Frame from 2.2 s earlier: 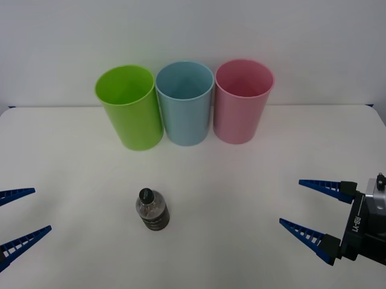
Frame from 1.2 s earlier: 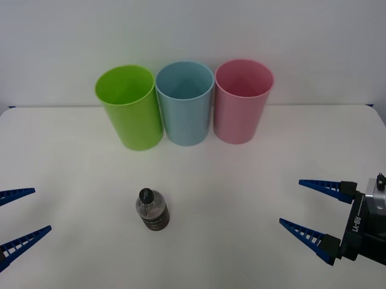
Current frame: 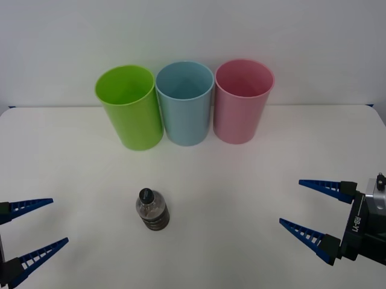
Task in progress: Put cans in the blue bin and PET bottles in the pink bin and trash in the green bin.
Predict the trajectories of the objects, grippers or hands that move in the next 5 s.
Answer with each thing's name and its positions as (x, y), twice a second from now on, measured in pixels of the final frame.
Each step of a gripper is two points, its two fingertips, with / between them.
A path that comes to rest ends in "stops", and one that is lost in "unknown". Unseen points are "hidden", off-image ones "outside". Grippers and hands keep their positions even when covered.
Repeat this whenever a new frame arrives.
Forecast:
black-capped PET bottle: (153, 210) (153, 210) (153, 210) (153, 210) (153, 210) (153, 210) (152, 209) (154, 208) (155, 195) (148, 163) (146, 124)
robot's left gripper: (66, 240)/(52, 203) (99, 238)/(86, 202) (111, 244)/(100, 204) (130, 245)/(119, 208) (159, 231)/(145, 197) (170, 225)/(155, 193) (177, 219)/(162, 191) (171, 206)/(165, 196) (173, 200)/(167, 190) (170, 169)/(163, 161) (162, 127)/(155, 118)

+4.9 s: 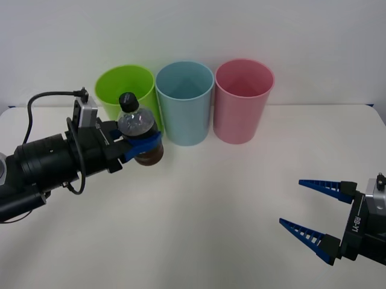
black-capped PET bottle: (140, 131) (183, 79) (217, 42) (240, 31) (249, 33) (250, 51) (249, 77) (245, 103) (244, 108) stops
robot's left gripper: (159, 133)/(152, 125) (202, 83)/(194, 76) (236, 42)/(225, 38) (259, 28)/(248, 25) (270, 30)/(258, 26) (267, 34)/(256, 30) (275, 34)/(244, 25) (281, 34)/(245, 24) (255, 34)/(226, 22) (205, 51)/(184, 35) (155, 88)/(143, 67)

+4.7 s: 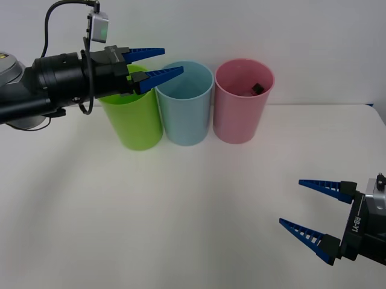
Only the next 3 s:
robot's left gripper: (181, 69)/(165, 51) (138, 108)/(127, 84) (125, 146)/(117, 118) (111, 171)/(102, 142) (98, 187)/(83, 157) (91, 201)/(76, 170) (89, 202)/(73, 171)

